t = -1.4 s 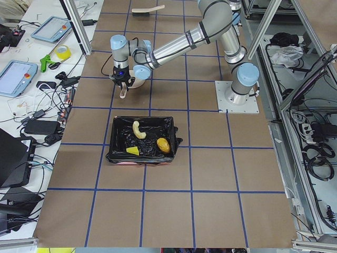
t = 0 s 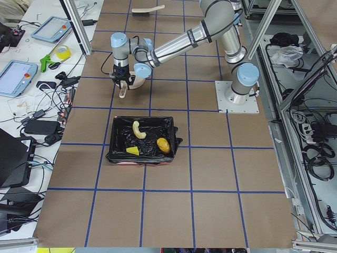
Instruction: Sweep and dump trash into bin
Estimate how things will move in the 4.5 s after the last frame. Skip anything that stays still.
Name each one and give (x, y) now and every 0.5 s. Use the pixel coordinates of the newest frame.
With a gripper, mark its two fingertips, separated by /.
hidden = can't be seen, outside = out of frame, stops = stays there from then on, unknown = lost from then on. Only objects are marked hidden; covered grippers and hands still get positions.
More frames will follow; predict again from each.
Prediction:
robot's left gripper: (128, 89)/(121, 89) (127, 80)/(118, 78) (128, 70)/(119, 64) (138, 57)/(129, 49) (147, 47)/(142, 37) (152, 41)/(150, 30) (155, 38)/(157, 28) (163, 38)/(165, 28) (167, 40)/(168, 29) (168, 40)/(168, 29)

